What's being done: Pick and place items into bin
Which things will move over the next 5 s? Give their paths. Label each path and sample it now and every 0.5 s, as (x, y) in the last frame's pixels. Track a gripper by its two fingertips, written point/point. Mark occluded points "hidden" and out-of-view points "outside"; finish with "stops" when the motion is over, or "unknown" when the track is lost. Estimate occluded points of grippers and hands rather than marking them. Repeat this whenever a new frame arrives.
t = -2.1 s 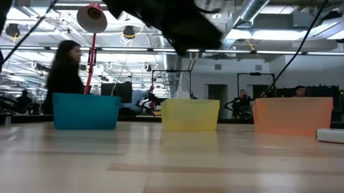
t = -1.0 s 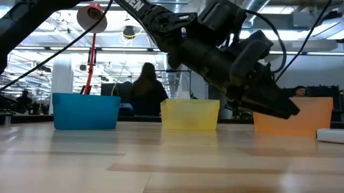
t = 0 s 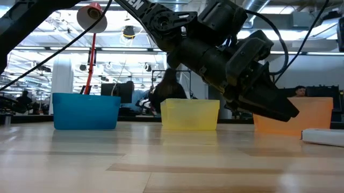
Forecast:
white cardboard box: (329, 138) (332, 139) (331, 138) (327, 138) (321, 137) (321, 137) (321, 137) (321, 137) (321, 137) (321, 137) (322, 134)
robot's left gripper: (289, 117)/(296, 114) (284, 122)/(290, 119) (283, 121)/(289, 119) (280, 120)/(287, 117) (277, 119)/(284, 117) (280, 119)/(284, 116) (275, 124)/(279, 119) (281, 124)/(285, 121) (282, 143)/(288, 143) (287, 142)/(294, 141) (295, 136)/(302, 133)

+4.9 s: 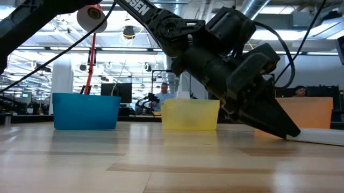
white cardboard box: (321, 137) (326, 124) (341, 70) (341, 71) (341, 74) (339, 84) (335, 98) (333, 105) (337, 84) (323, 61) (299, 45)
robot's left gripper: (294, 138)/(301, 135) (306, 118)/(313, 110) (338, 64)/outside (333, 66)/(340, 51) (335, 65)/(343, 50) (333, 74)/(342, 61) (327, 82)/(336, 72) (320, 87)/(329, 77) (324, 80)/(325, 79) (292, 79)/(293, 79) (279, 31)/(280, 30)
robot's right gripper: outside outside outside outside outside (332, 101)/(331, 100) (328, 88)/(328, 86) (315, 79)/(315, 79) (322, 66)/(322, 67) outside outside

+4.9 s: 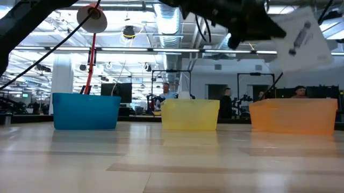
white cardboard box: (301, 40) (292, 65) (284, 90) (283, 98) (281, 107) (281, 113) hidden hidden hidden hidden hidden
robot's left gripper: (283, 37)/(284, 36) (273, 71)/(274, 70) (270, 84)/(272, 83) (270, 91)/(272, 90) (266, 93)/(270, 93) (255, 91)/(264, 92) (262, 87)/(271, 86) (244, 18)/(249, 9) outside outside outside

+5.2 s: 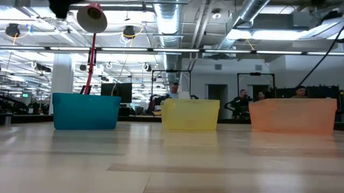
robot's left gripper: outside (91, 13)/outside (86, 22)/(82, 8) (85, 25)/(82, 13) (86, 37)/(83, 26) (88, 45)/(83, 35) (88, 47)/(83, 39) stops
robot's right gripper: outside outside (289, 4)/(283, 10) (287, 10)/(281, 16) (288, 19)/(281, 25) (284, 27)/(278, 32) stops

